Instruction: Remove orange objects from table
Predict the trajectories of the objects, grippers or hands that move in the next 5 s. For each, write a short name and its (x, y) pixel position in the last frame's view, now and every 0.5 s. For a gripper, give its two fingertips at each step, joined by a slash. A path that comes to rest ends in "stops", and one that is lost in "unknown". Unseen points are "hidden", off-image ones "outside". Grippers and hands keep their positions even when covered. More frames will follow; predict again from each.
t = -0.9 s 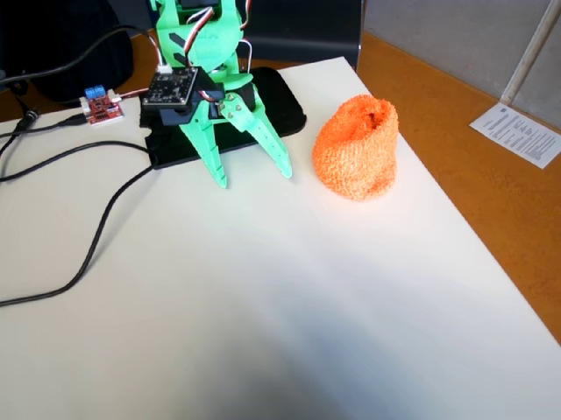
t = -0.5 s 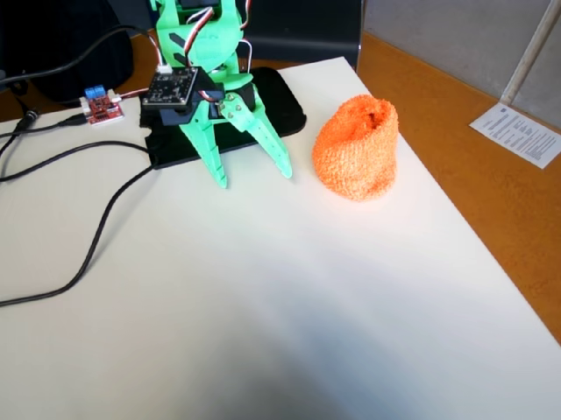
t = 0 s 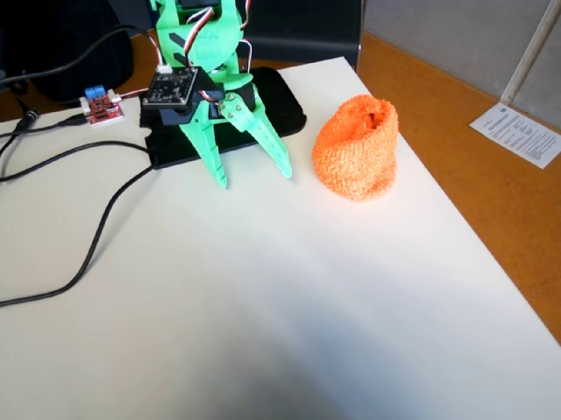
orange fuzzy sock: (355, 148) (355, 148) (355, 148) (355, 148) (355, 148) (355, 148) (355, 148) (357, 145) (352, 148) (373, 164) hidden
green robot gripper: (224, 186)/(289, 177) (224, 186)/(289, 177) (224, 186)/(289, 177) (227, 192)/(295, 171) (361, 51)/(390, 0) (306, 123)/(353, 76) (302, 146)/(345, 82) (317, 169)/(358, 101) (313, 186)/(344, 121) (340, 185)/(364, 123) outside

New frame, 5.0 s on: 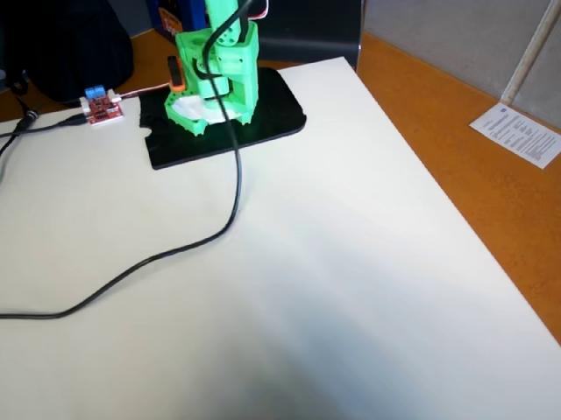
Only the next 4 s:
green robot gripper: outside outside outside (393, 150)/(439, 72) (326, 165)/(387, 107) (258, 179)/(335, 142) (219, 188)/(305, 162) (222, 188)/(308, 160) (225, 187)/(311, 157)

